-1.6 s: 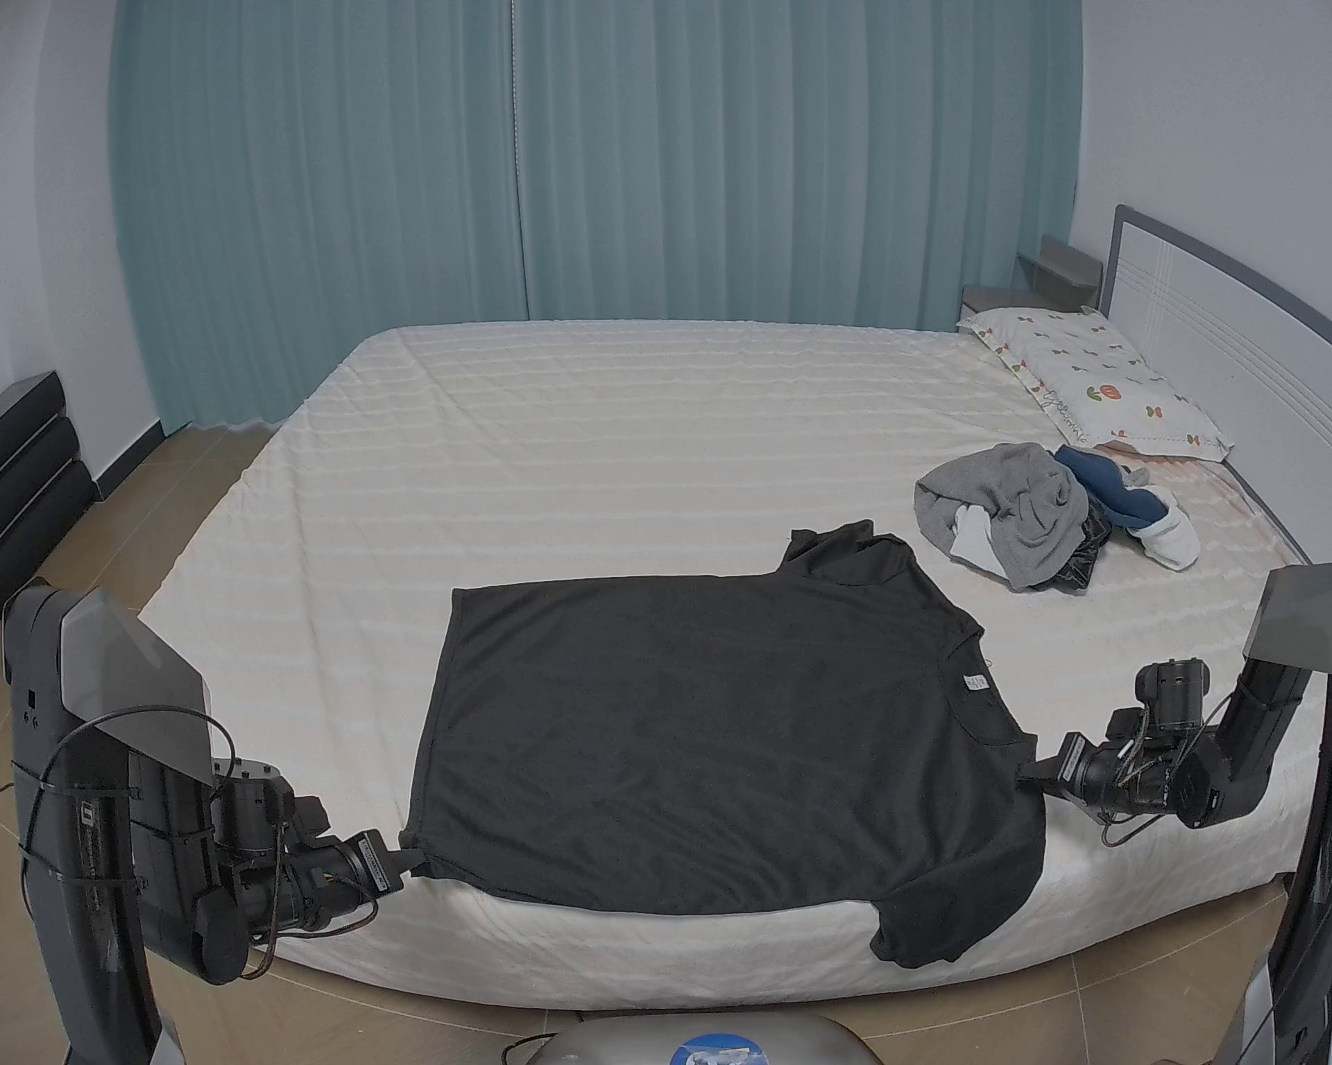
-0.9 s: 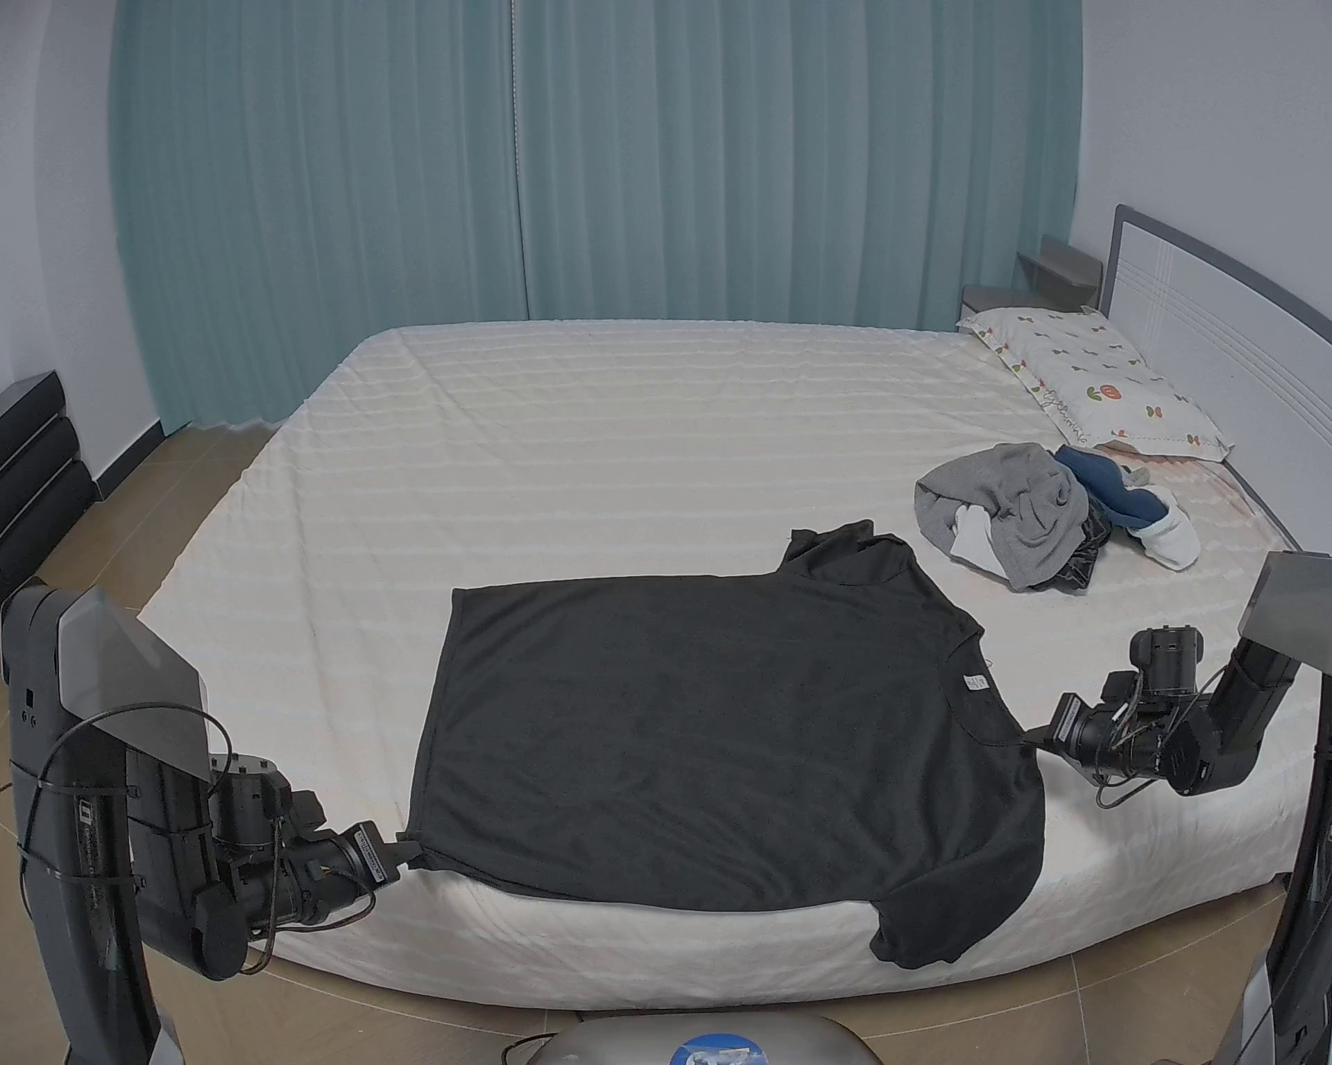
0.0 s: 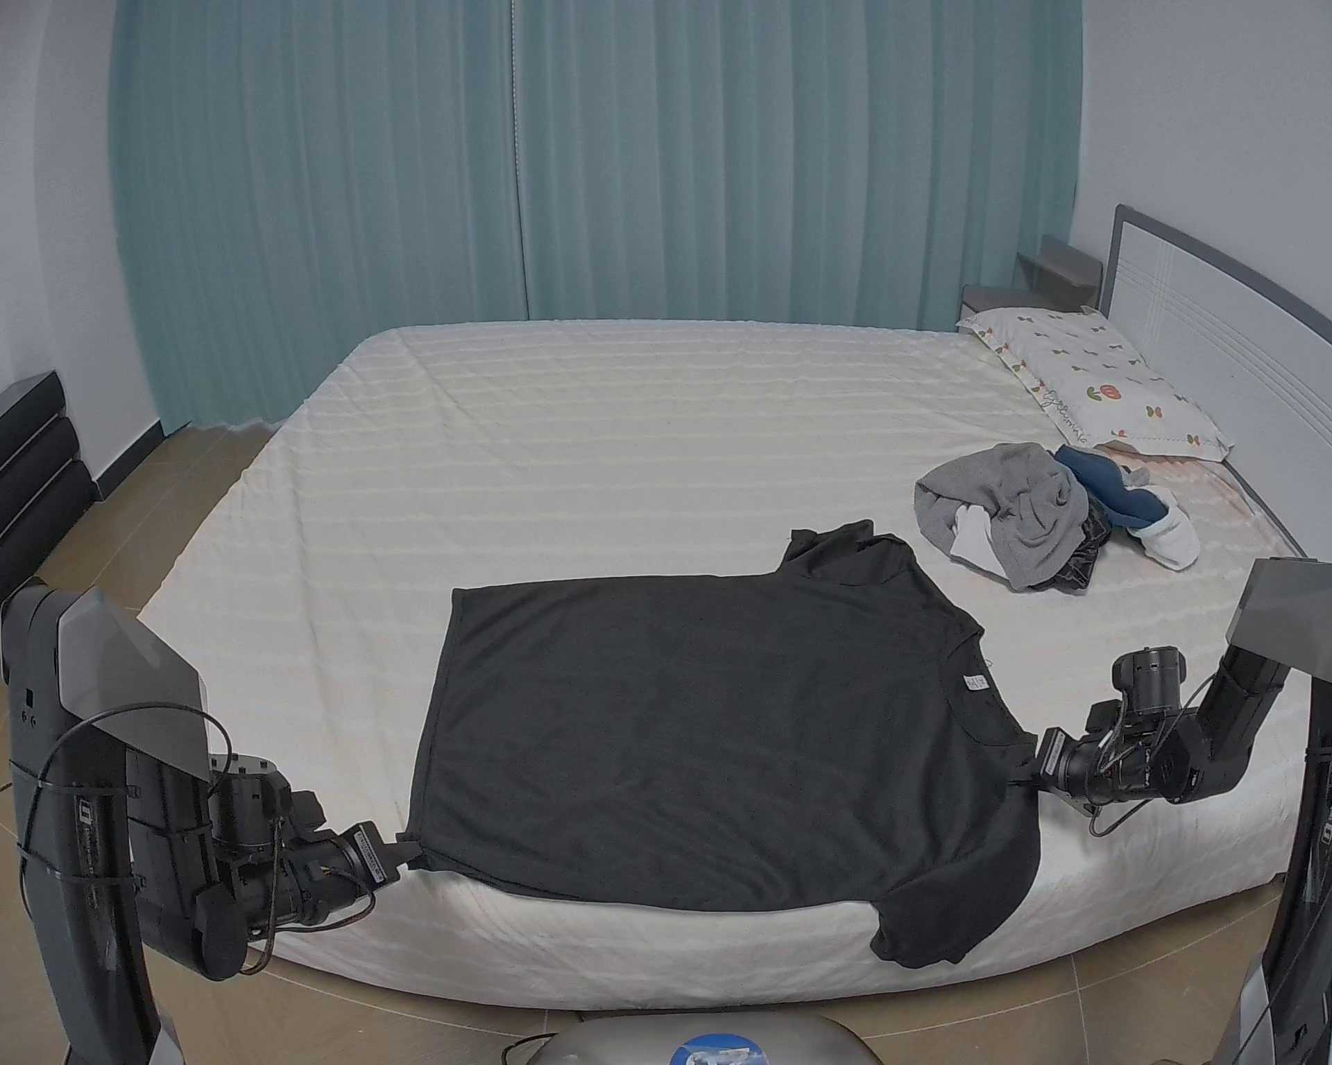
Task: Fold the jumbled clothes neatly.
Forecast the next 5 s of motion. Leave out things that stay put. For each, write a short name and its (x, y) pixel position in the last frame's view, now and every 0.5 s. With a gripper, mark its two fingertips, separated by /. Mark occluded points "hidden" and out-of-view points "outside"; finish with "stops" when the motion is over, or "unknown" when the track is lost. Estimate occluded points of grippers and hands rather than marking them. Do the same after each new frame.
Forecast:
black T-shirt: (743, 738) (740, 731) (739, 728) (739, 728) (739, 728) (741, 729) (743, 730) (745, 743) (746, 760) (741, 784) (739, 787)
robot's left gripper: (414, 848)/(417, 846) (412, 846)/(415, 844) (412, 845)/(415, 843) (411, 845)/(414, 843) (411, 845)/(414, 843) (411, 845)/(414, 843) (398, 841)/(402, 840) (379, 866)/(383, 865) (377, 900)/(381, 900) (372, 951)/(377, 952) (368, 924)/(373, 924)
robot's right gripper: (1016, 769)/(1021, 772) (1010, 704)/(1013, 706) (996, 688)/(1043, 730) (993, 797)/(1045, 817) (970, 805)/(1023, 821) (1008, 824)/(1010, 825) (1039, 845)/(1042, 846) (1059, 877)/(1062, 878) (1077, 883)/(1079, 883) (1090, 899)/(1093, 899) (1093, 880)/(1095, 881)

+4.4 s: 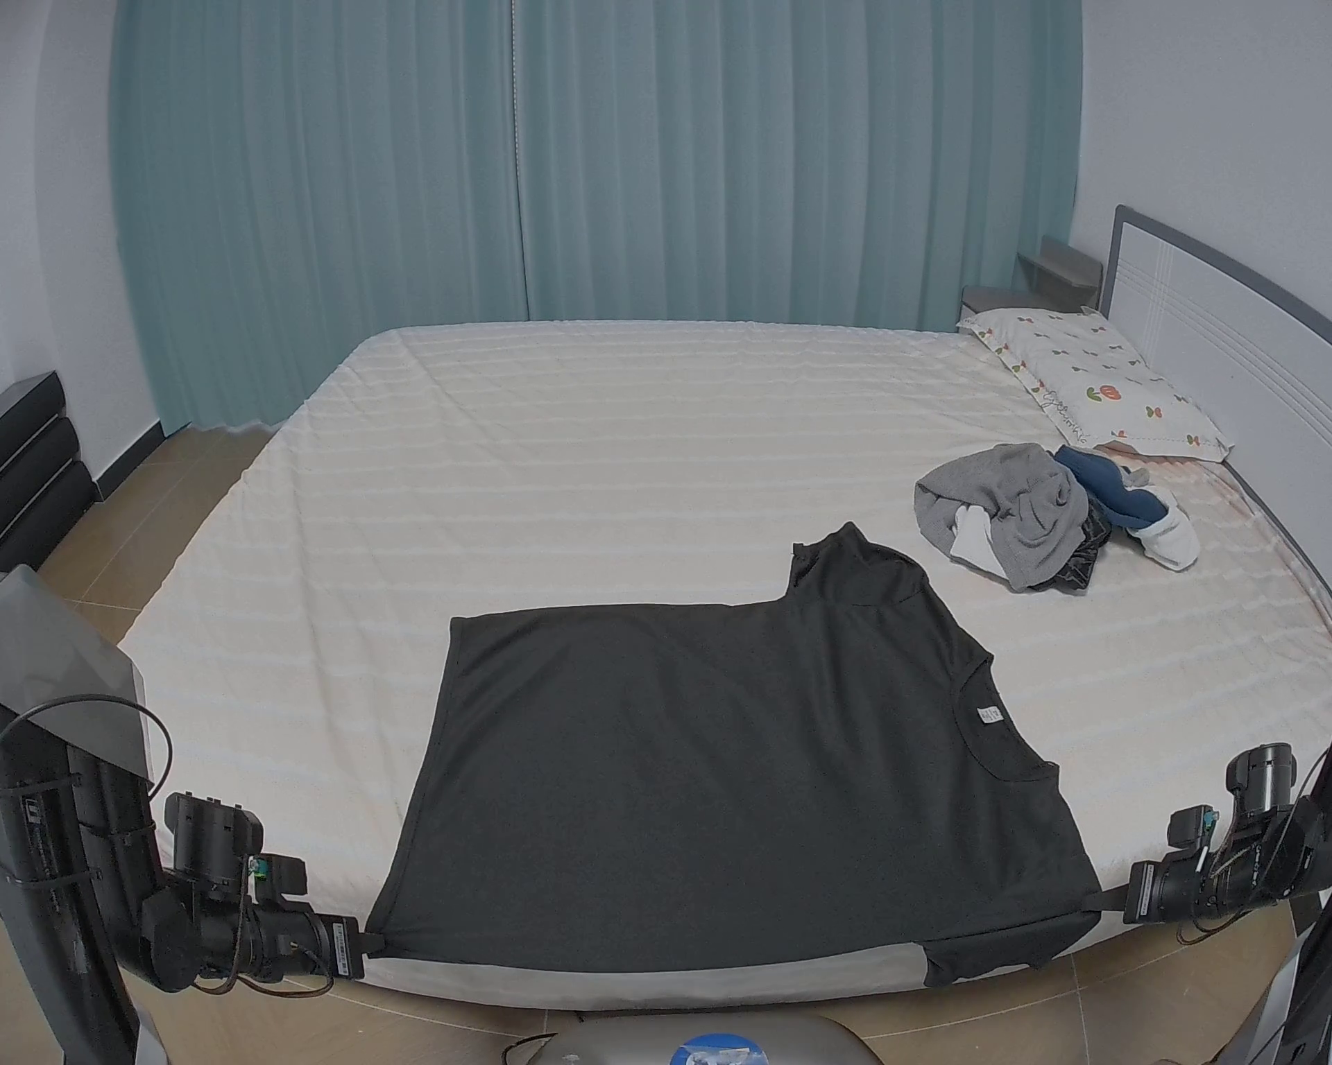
black T-shirt: (741, 782) (739, 790) (742, 772) (744, 753) stops
robot's left gripper: (374, 938)/(378, 939) (367, 941)/(372, 941) (377, 832)/(380, 830) (384, 809)/(387, 806) (406, 777)/(409, 774) (420, 763)/(423, 760) (420, 764)/(430, 752) (395, 775)/(439, 708) (413, 771)/(462, 698) (456, 786)/(510, 713) (456, 779)/(501, 697)
robot's right gripper: (1089, 895)/(1092, 896) (1093, 891)/(1095, 891) (1087, 808)/(1090, 809) (1076, 759)/(1078, 761) (1050, 740)/(1053, 741) (1027, 731)/(1030, 732) (1012, 728)/(1029, 737) (1010, 682)/(1047, 732) (1022, 678)/(1051, 742) (1014, 688)/(1043, 752) (1008, 695)/(1038, 758)

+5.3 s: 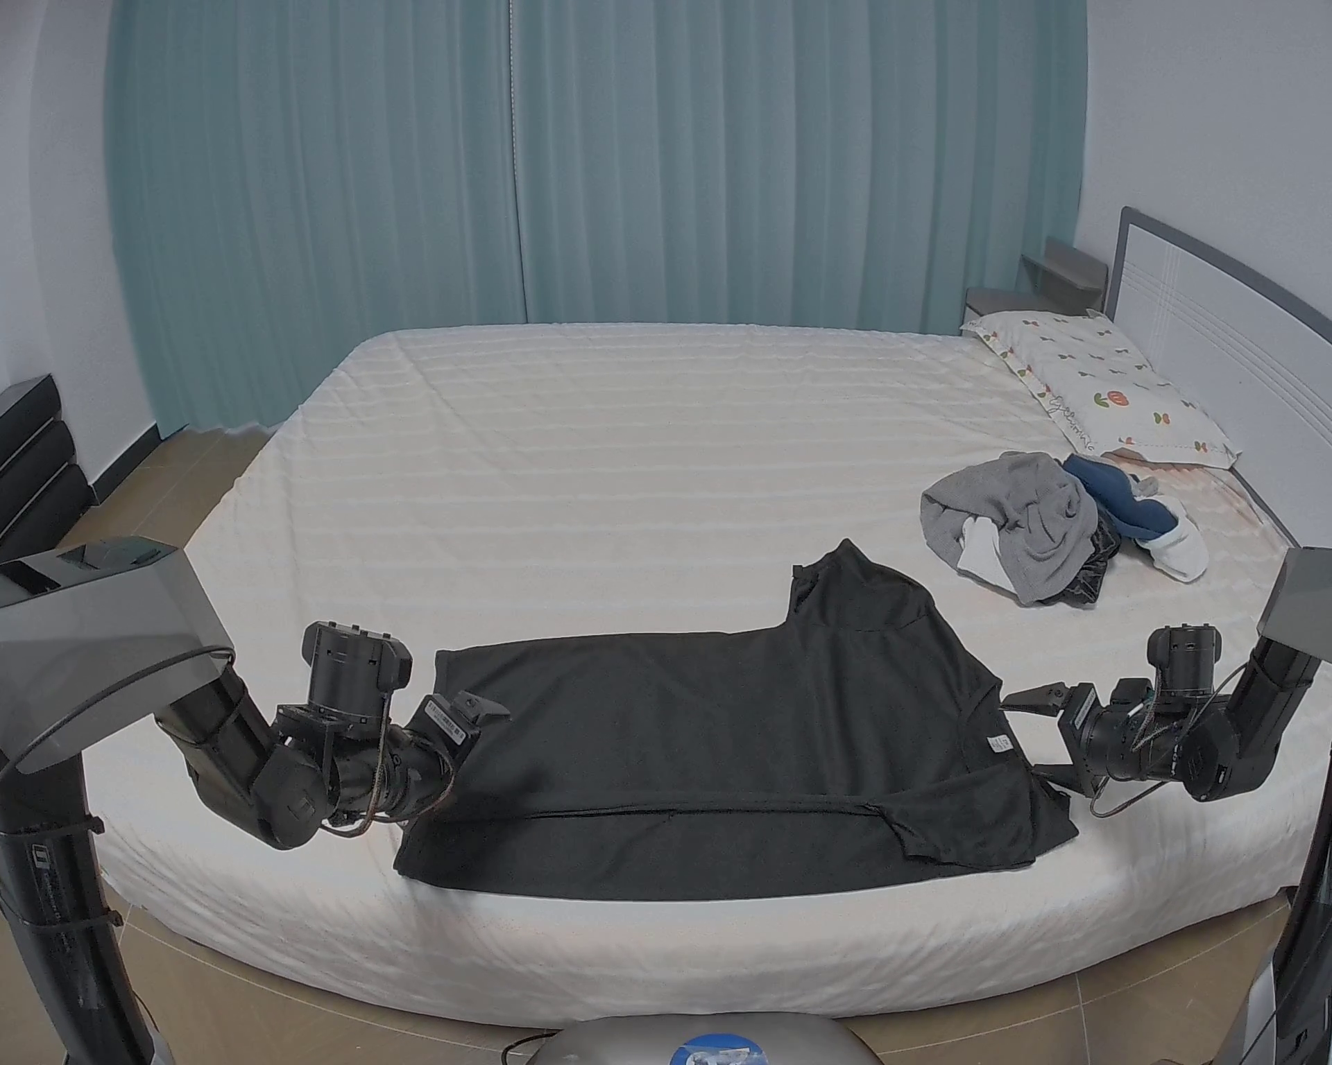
robot's left gripper: (454, 792)/(506, 714) (466, 827)/(528, 758) (461, 820)/(529, 758) (456, 770)/(512, 699) (429, 739)/(469, 661) (426, 767)/(480, 699) (412, 772)/(480, 722) (421, 781)/(496, 750) (429, 784)/(503, 754) (454, 775)/(459, 773) (447, 778)/(451, 776)

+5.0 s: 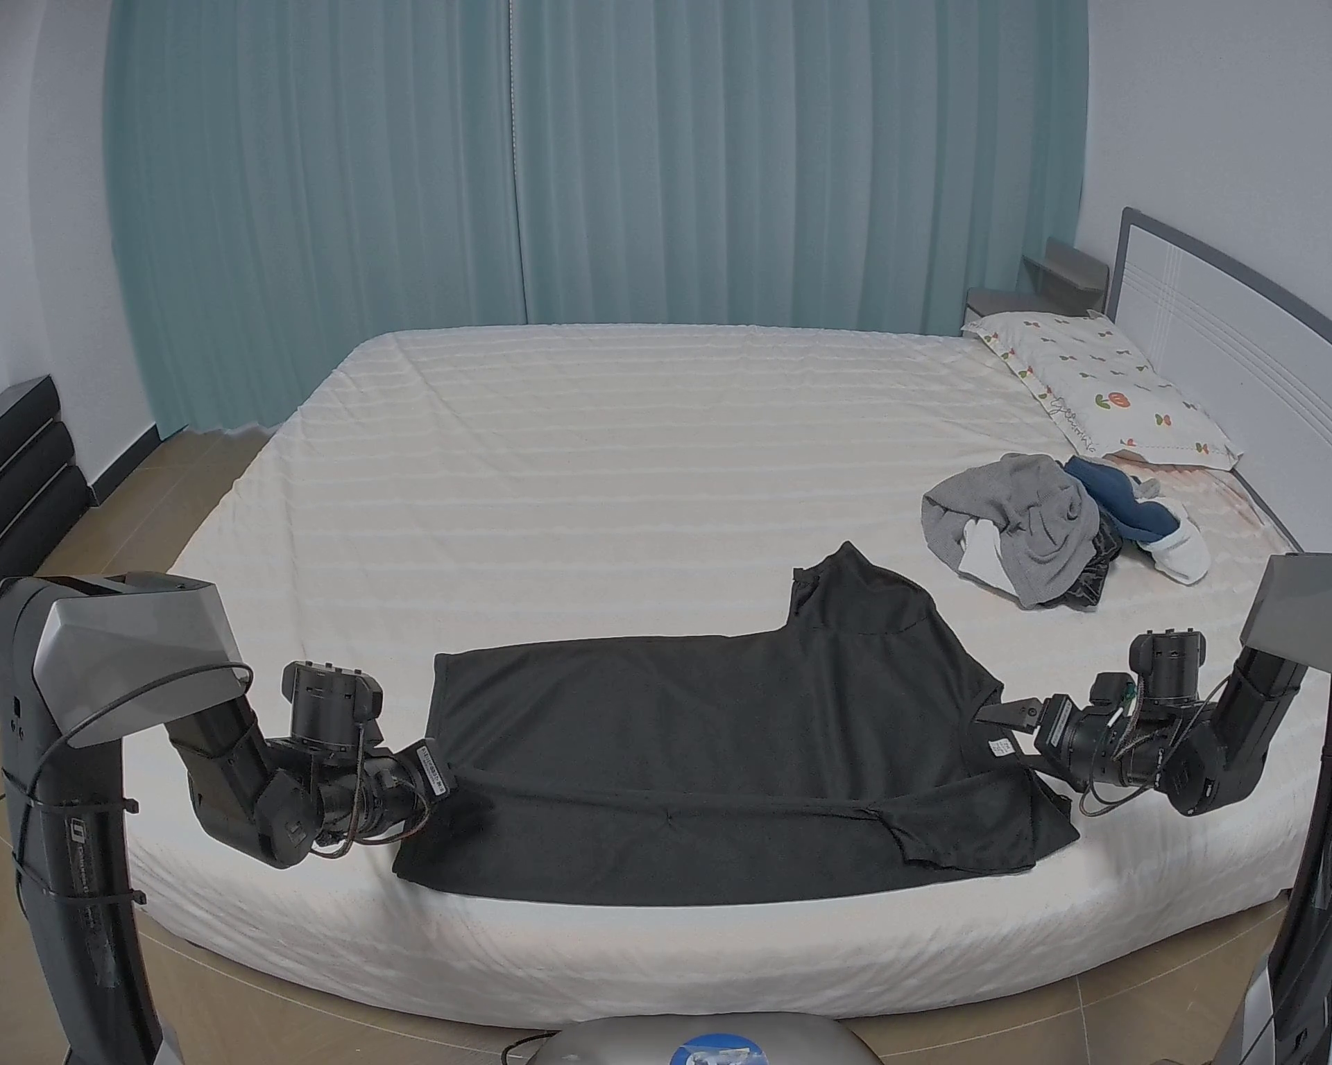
black T-shirt: (747, 761) (747, 761) (747, 761) (746, 760) (743, 754) (741, 751) (741, 751) (741, 769) (745, 776) (703, 780) (703, 786)
robot's left gripper: (447, 778)/(451, 776) (444, 777)/(448, 774) (445, 777)/(449, 775) (441, 776)/(445, 774) (423, 777)/(427, 774) (428, 778)/(432, 776) (400, 797)/(465, 751) (395, 767)/(453, 708) (396, 772)/(455, 714) (397, 753)/(453, 691) (373, 678)/(425, 615)
robot's right gripper: (985, 706)/(1028, 750) (988, 729)/(1035, 761) (996, 757)/(1018, 766) (1010, 750)/(1012, 751) (1016, 711)/(1019, 713) (1007, 715)/(1010, 716) (991, 675)/(1028, 718) (1005, 649)/(1032, 704) stops

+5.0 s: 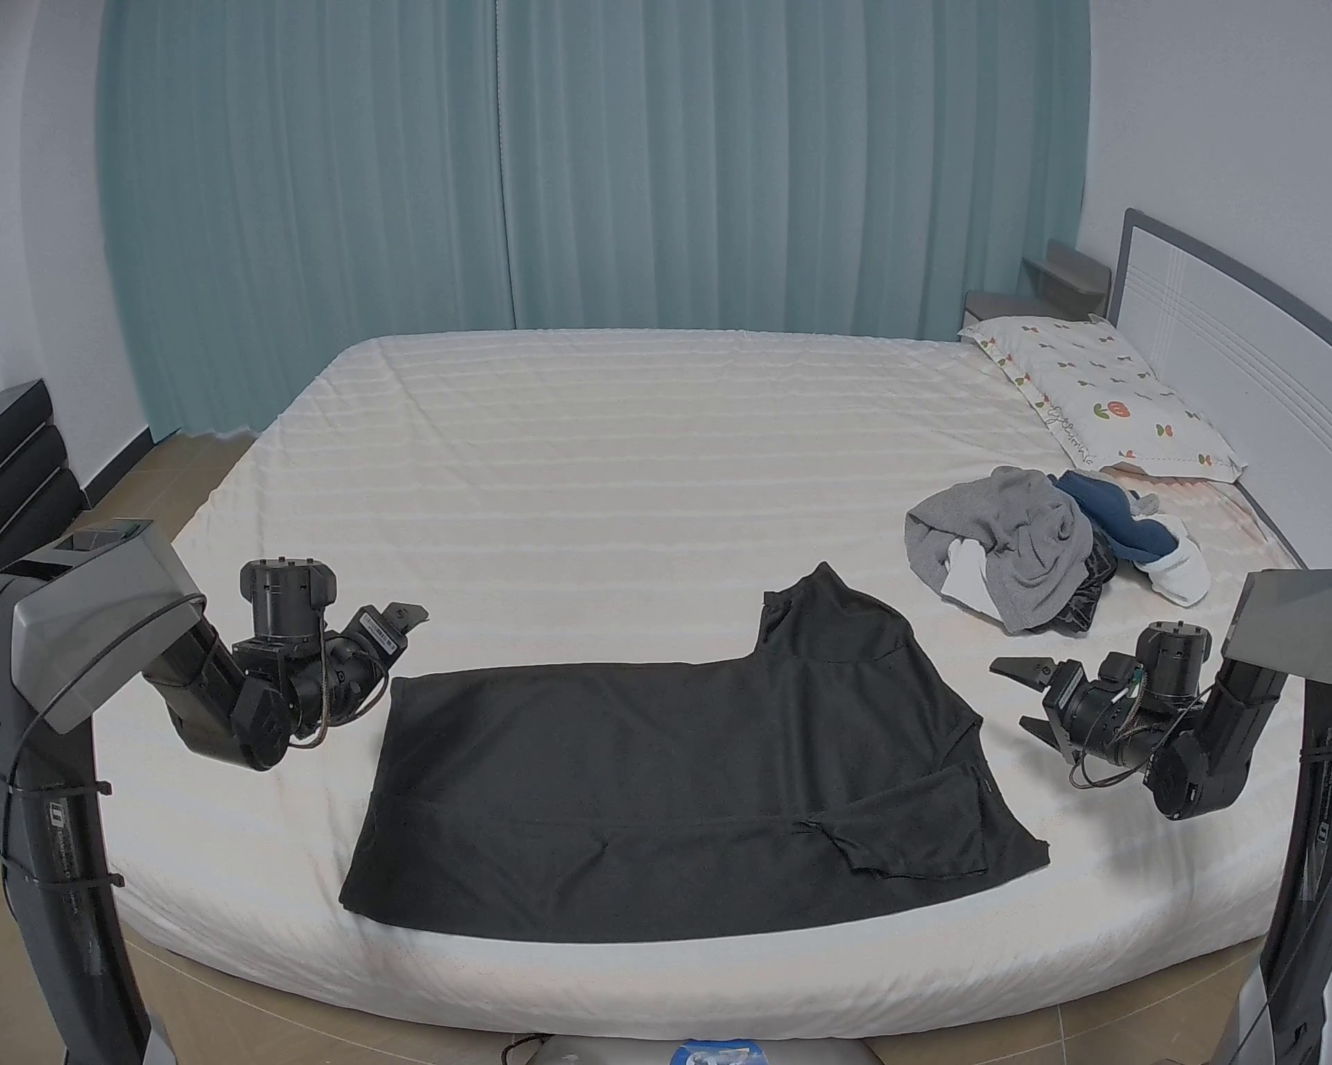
robot's left gripper: (373, 678)/(425, 615) (385, 681)/(439, 629) (397, 692)/(442, 650) (411, 666)/(414, 664) (406, 665)/(409, 662) (404, 669)/(406, 666) (403, 668)/(406, 665) (403, 667)/(405, 664) (402, 667)/(405, 663) (399, 665)/(402, 662) (392, 651)/(395, 648)
robot's right gripper: (999, 657)/(1026, 711) (990, 661)/(1018, 715) (982, 663)/(1010, 717) (963, 657)/(995, 711) (907, 598)/(958, 642) (868, 580)/(925, 619) (887, 612)/(892, 616) (896, 599)/(899, 601) (877, 573)/(928, 616) (896, 604)/(901, 608) (916, 582)/(919, 584)

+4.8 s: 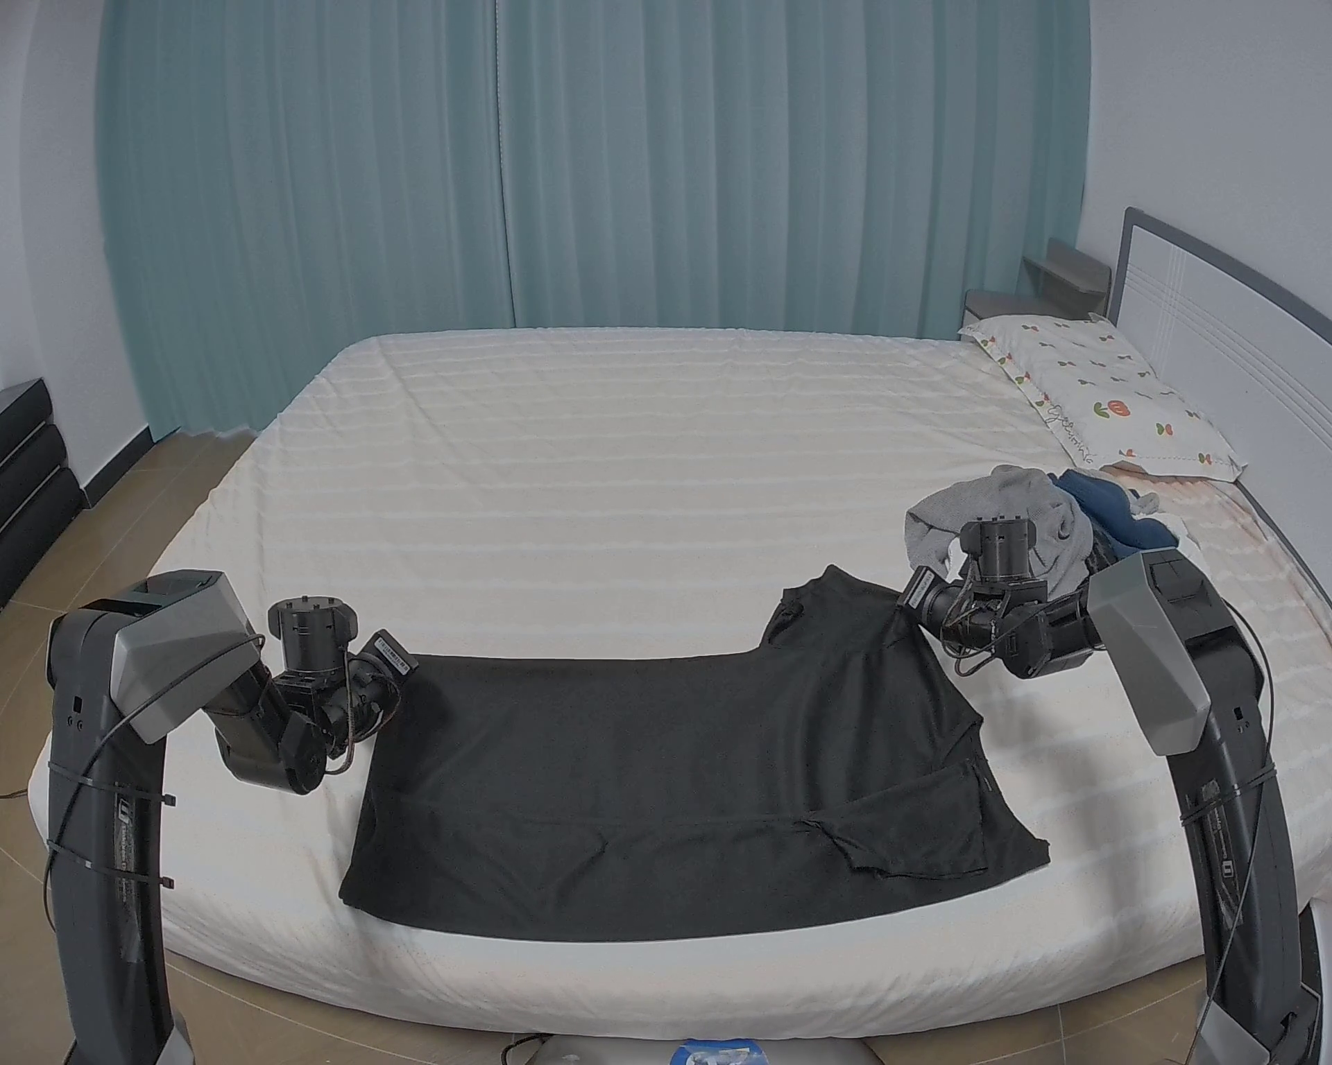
black T-shirt: (703, 782) (698, 774) (694, 775) (693, 777) (693, 779) (694, 794) (695, 809) stops
robot's left gripper: (398, 660)/(401, 657) (388, 643)/(391, 640) (381, 649)/(384, 646) (383, 649)/(386, 646) (389, 649)/(392, 646) (384, 663)/(386, 660) (377, 713)/(381, 712) (377, 776)/(381, 775) (360, 789)/(395, 782) (317, 745)/(378, 708) (348, 728)/(405, 685)
robot's right gripper: (906, 595)/(909, 597) (932, 563)/(934, 566) (939, 600)/(941, 603) (949, 606)/(951, 608) (947, 603)/(949, 605) (956, 623)/(958, 626) (975, 691)/(977, 692) (979, 734)/(981, 735) (958, 727)/(1004, 750) (977, 667)/(1017, 710) (974, 656)/(1008, 707)

